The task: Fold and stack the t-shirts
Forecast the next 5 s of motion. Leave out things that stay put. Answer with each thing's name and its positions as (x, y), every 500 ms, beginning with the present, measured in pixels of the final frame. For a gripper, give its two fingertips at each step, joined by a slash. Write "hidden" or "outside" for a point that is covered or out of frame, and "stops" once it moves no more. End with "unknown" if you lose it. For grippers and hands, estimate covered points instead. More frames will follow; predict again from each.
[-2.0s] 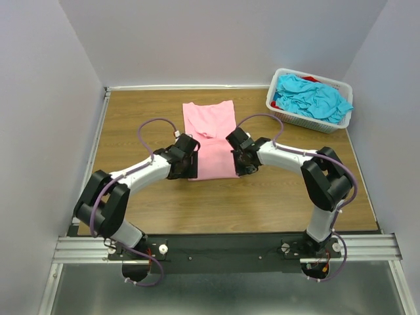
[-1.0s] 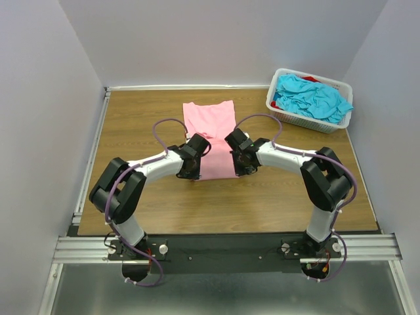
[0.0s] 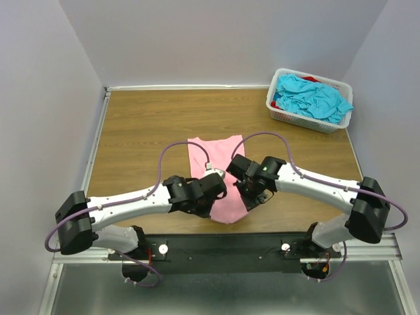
pink t-shirt: (219, 177) (219, 188) (216, 173) (214, 165) (211, 163) (206, 163) stops
robot's left gripper: (207, 213)/(207, 213) (204, 201)/(204, 201) (189, 164)/(189, 164) (188, 155)/(188, 155) (184, 158)/(184, 158) (181, 153)/(181, 153) (173, 156)/(182, 153) (191, 160)/(192, 160) (186, 145)/(187, 145) (181, 139)/(187, 136) (178, 151)/(179, 151)
robot's right gripper: (249, 209)/(249, 209) (247, 191)/(247, 191) (242, 159)/(242, 159) (237, 154)/(237, 154) (234, 147)/(238, 146) (233, 146)/(241, 145) (226, 148)/(230, 148) (216, 151)/(218, 151) (211, 140)/(214, 140) stops

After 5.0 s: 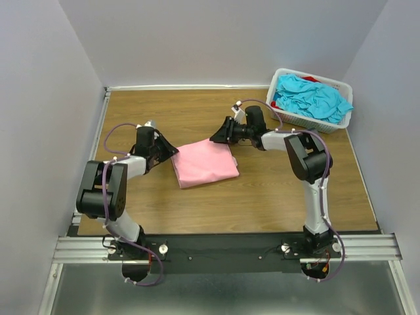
robot's left gripper: (177, 151)/(178, 150) (177, 145)/(179, 144) (187, 147)/(190, 146) (183, 182)/(184, 181) (158, 146)/(169, 142) (136, 146)/(150, 142) (135, 144)/(149, 141) (140, 142)/(154, 139) (172, 141)/(177, 139) (182, 148)/(184, 147) (172, 138)/(178, 135)
robot's right gripper: (210, 139)/(214, 141) (216, 139)/(219, 141) (221, 148)/(224, 151) (227, 167)/(230, 171) (200, 161)/(203, 163) (195, 175)/(199, 179) (175, 175)/(179, 179) (177, 178)/(182, 182) (209, 133)/(214, 137) (215, 134)/(221, 138) (223, 134)/(229, 138)

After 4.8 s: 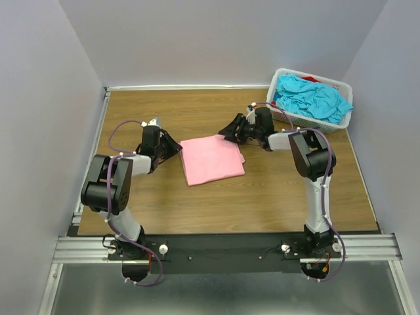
pink t-shirt: (212, 159) (212, 159) (212, 159) (214, 159) (263, 160) (304, 160) (329, 157) (333, 155) stops
robot's left gripper: (179, 148)/(181, 146) (155, 120)/(165, 117) (139, 126)/(151, 123) (139, 126)/(150, 124) (135, 125)/(147, 122) (135, 130)/(147, 127) (138, 135)/(150, 132) (138, 134)/(150, 131) (135, 131)/(148, 127) (121, 125)/(137, 120) (107, 141)/(123, 135)
robot's right gripper: (220, 133)/(225, 138) (231, 132)/(239, 134) (234, 150)/(244, 151) (237, 156)/(237, 156) (287, 158)/(287, 158) (334, 163)/(334, 163) (355, 155)/(355, 155) (356, 151)/(368, 150) (376, 126)/(399, 137) (377, 117)/(403, 135) (356, 135)/(383, 146)

